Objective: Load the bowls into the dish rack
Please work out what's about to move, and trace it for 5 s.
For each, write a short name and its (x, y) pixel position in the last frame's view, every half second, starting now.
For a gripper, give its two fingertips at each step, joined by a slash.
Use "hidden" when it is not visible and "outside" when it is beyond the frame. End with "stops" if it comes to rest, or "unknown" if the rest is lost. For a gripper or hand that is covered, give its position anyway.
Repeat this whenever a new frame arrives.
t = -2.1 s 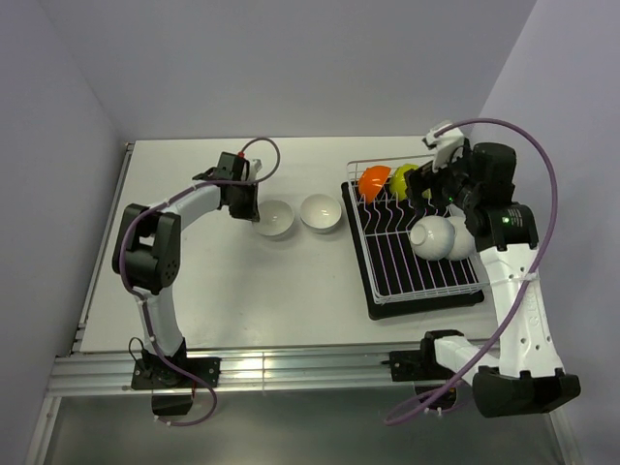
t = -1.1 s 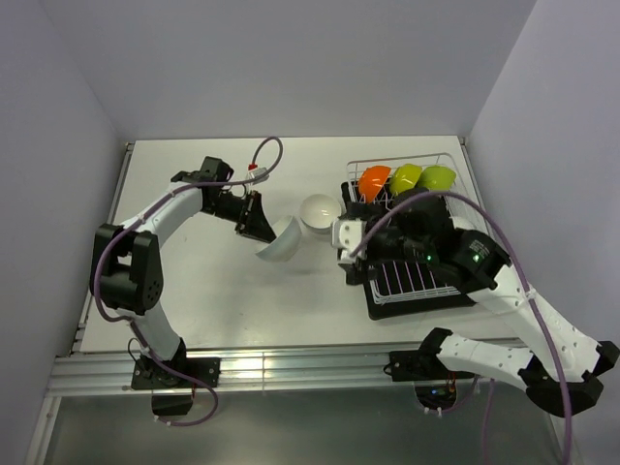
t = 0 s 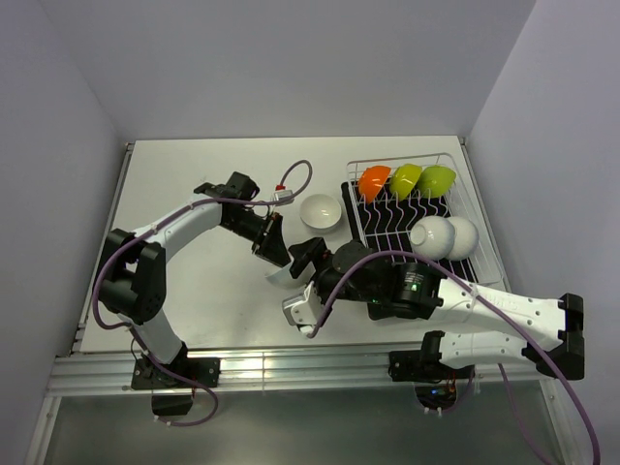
white bowl: (289, 270) (289, 270) (293, 277) (318, 249) (379, 220) (405, 226) (407, 231) stops
robot's left gripper: (293, 268)/(293, 268) (292, 267)/(293, 267) (291, 260)/(298, 258) (261, 204)/(281, 208) (251, 184)/(276, 190) (252, 184)/(277, 189) (254, 186)/(278, 190) (256, 188)/(280, 192) (257, 190)/(280, 194) (258, 192)/(281, 195) (277, 197)/(299, 204)
robot's right gripper: (303, 282)/(289, 250) (303, 279)/(291, 252) (308, 288)/(296, 260) (329, 268)/(329, 234) (379, 231)/(401, 209) (400, 227)/(426, 219) (398, 231)/(424, 226) stops

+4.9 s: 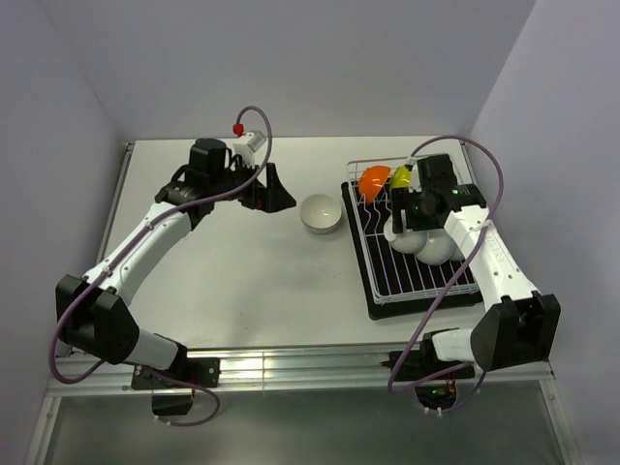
white bowl: (321, 213) (321, 213) (321, 213) (321, 213) (321, 213) (321, 213) (321, 213) (321, 213) (320, 214) (318, 223) (319, 245)
robot's left gripper: (273, 195)/(294, 202) (279, 199)/(300, 206) (278, 199)/(300, 206) (277, 199)/(299, 206) (276, 202)/(299, 208) (274, 201)/(298, 207) (279, 206)/(302, 209) (296, 207)/(316, 208) (300, 214)/(312, 213) (305, 228)/(307, 228) (309, 249)/(310, 249)
robot's right gripper: (395, 229)/(423, 227) (391, 235)/(418, 229) (392, 235)/(419, 229) (389, 230)/(421, 222) (399, 225)/(426, 216) (401, 222)/(430, 213) (405, 184)/(441, 167) (397, 210)/(427, 187) (397, 214)/(426, 191) (393, 216)/(421, 192) (369, 242)/(386, 205)

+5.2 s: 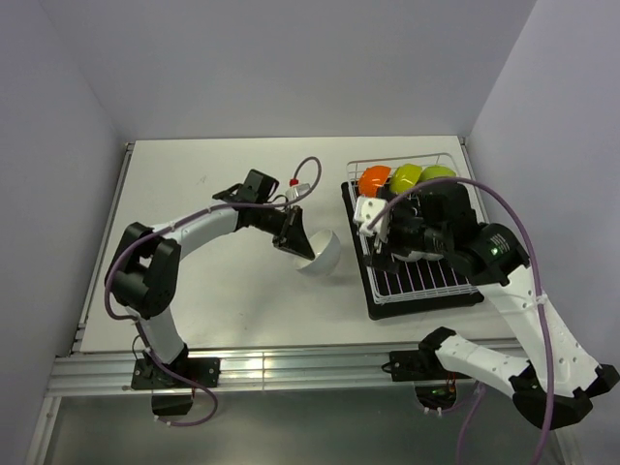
white bowl: (320, 253) (324, 277) (318, 287) (317, 287) (317, 286) (317, 286) (319, 286) (334, 273) (383, 225) (390, 244) (392, 255)
robot's left gripper: (314, 258)/(314, 258) (322, 281)/(322, 281) (322, 287)/(322, 287) (321, 287)/(321, 287) (321, 287)/(321, 287) (322, 286)/(322, 286) (320, 279)/(325, 278) (283, 207)/(297, 206) (276, 188)/(293, 189) stops
robot's right gripper: (364, 254)/(372, 213) (354, 297)/(341, 258) (335, 298)/(322, 260) (337, 304)/(322, 268) (335, 299)/(322, 262) (332, 296)/(321, 267) (334, 298)/(324, 267) (344, 288)/(345, 253) (386, 226)/(410, 210) (385, 241)/(410, 235) (385, 252)/(411, 251)

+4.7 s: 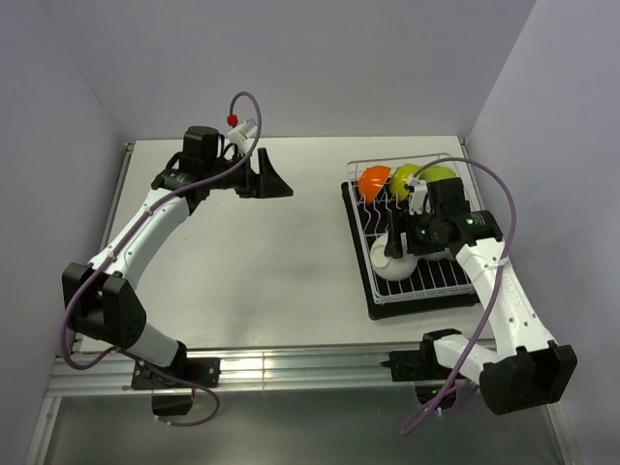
white bowl: (393, 257) (390, 254) (390, 252) (389, 252) (389, 251) (389, 250) (388, 249) (388, 247) stops
robot's left gripper: (275, 191)/(292, 192) (276, 190)/(293, 190) (276, 192)/(294, 191) (277, 192)/(294, 192) (277, 192)/(294, 191) (276, 192)/(293, 191) (277, 193)/(293, 192) (277, 193)/(293, 192) (276, 190)/(293, 190) (271, 188)/(289, 193) (246, 142)/(275, 152)
robot's right gripper: (387, 252)/(413, 249) (383, 249)/(409, 250) (381, 249)/(408, 248) (380, 251)/(406, 249) (375, 250)/(406, 248) (374, 245)/(406, 242) (374, 241)/(405, 237) (373, 234)/(402, 229) (369, 219)/(396, 213) (368, 183)/(399, 173) (417, 148)/(451, 141)

